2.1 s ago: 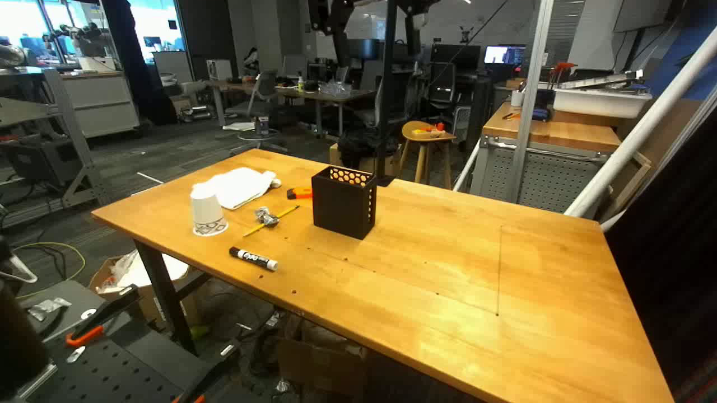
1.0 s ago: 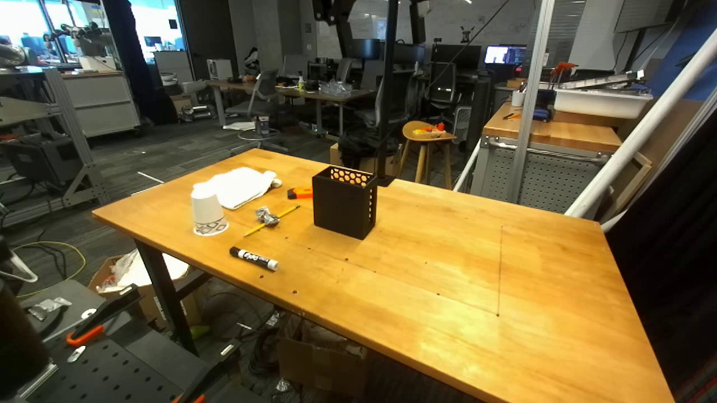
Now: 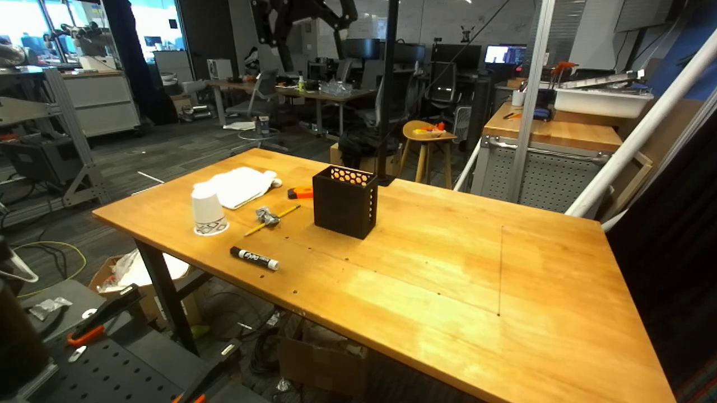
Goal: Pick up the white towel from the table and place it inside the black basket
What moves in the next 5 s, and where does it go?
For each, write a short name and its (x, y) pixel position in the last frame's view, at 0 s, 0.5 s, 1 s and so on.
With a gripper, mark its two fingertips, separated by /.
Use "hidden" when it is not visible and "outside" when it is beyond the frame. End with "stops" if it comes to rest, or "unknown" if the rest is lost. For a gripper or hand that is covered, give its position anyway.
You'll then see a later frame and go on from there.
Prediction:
white towel: (236, 187) (236, 187) (236, 187) (236, 187) (236, 187) (236, 187) (236, 187) (233, 188) (232, 181) (244, 152) (289, 130)
gripper: (343, 58)/(293, 71) (305, 59)/(264, 70) (278, 72)/(241, 79) (253, 94)/(218, 101) (244, 121)/(213, 128) (243, 154)/(214, 161) (253, 184)/(225, 190) (242, 186)/(227, 189) (234, 170)/(230, 171) (245, 140)/(240, 141) (291, 111)/(287, 112)

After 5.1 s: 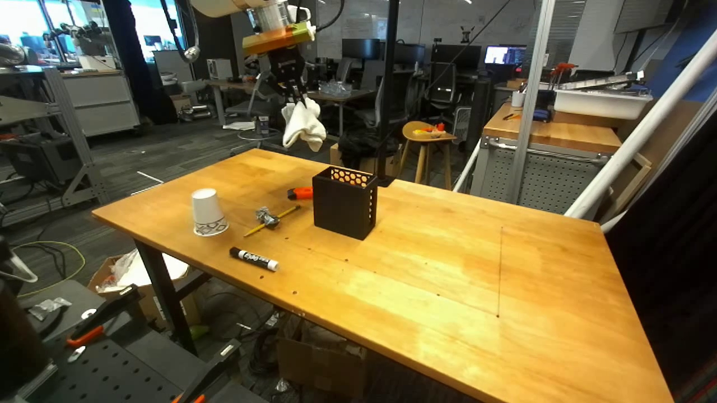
white towel: (304, 124) (354, 129) (366, 147) (361, 162) (356, 173) (352, 184) (348, 181) (349, 178) (353, 179) (361, 178) (371, 177)
black perforated basket: (345, 201) (345, 201) (345, 201) (345, 201) (345, 201) (345, 201) (345, 201) (345, 202) (347, 203) (355, 204) (365, 204)
gripper: (307, 108)/(302, 109) (364, 108)/(359, 110) (375, 128)/(369, 130) (368, 146)/(362, 147) (362, 155)/(357, 155) (356, 171)/(351, 172) (356, 182)/(351, 182) (356, 195)/(351, 195) (355, 204)/(351, 204) (375, 190)/(364, 190) (408, 148)/(376, 149)

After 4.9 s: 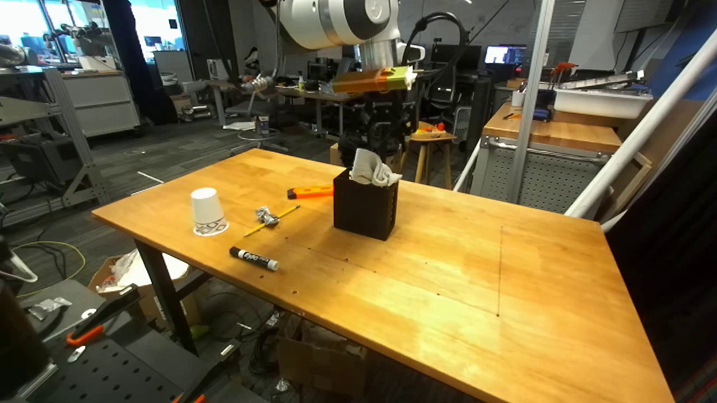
white towel: (371, 177) (371, 177) (371, 177) (371, 178) (370, 177) (369, 177) (371, 180) (375, 186) (375, 191) (373, 198) (379, 199)
gripper: (405, 153)/(375, 153) (411, 143)/(376, 143) (391, 149)/(356, 149) (370, 161)/(356, 160) (361, 159)/(359, 159) (349, 156)/(347, 156) (359, 169)/(357, 169) (369, 175)/(367, 175) (370, 187)/(368, 187) (369, 200)/(366, 200) (379, 195)/(377, 195)

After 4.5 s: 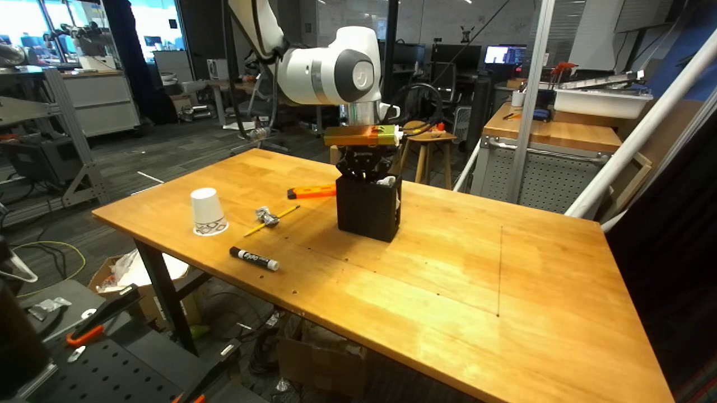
white towel: (373, 198) (378, 199) (383, 201) (388, 202) (388, 204) (388, 206) (388, 208) (389, 211) stops
black perforated basket: (369, 205) (374, 206) (380, 207) (384, 208) (384, 208) (384, 208) (385, 209) stops
gripper: (368, 200)/(366, 200) (378, 197)/(376, 197) (400, 165)/(381, 165) (403, 168)/(397, 168) (399, 176)/(398, 176) (395, 192)/(394, 192) (390, 206)/(389, 206) (385, 214)/(384, 214) (390, 213)/(389, 213) (408, 196)/(407, 196) (415, 192)/(414, 192)

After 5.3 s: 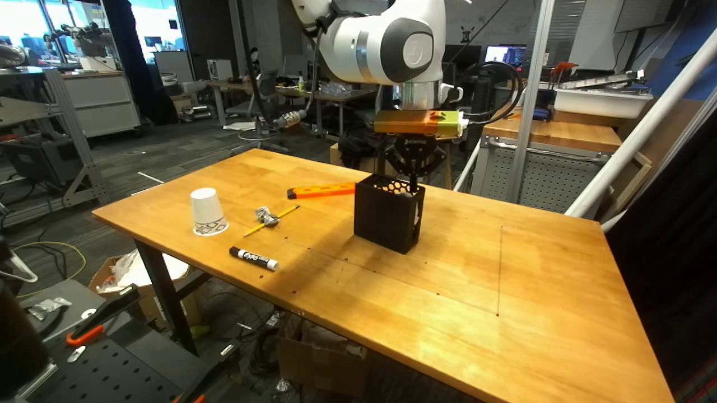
gripper: (416, 192)/(415, 192) (410, 197)/(409, 197) (401, 204)/(400, 204) (395, 209)/(394, 209) (390, 209)/(389, 209) (389, 208)/(389, 208) (382, 204)/(381, 204) (382, 208)/(382, 208) (384, 214)/(383, 214) (381, 220)/(380, 219) (391, 211)/(391, 211)

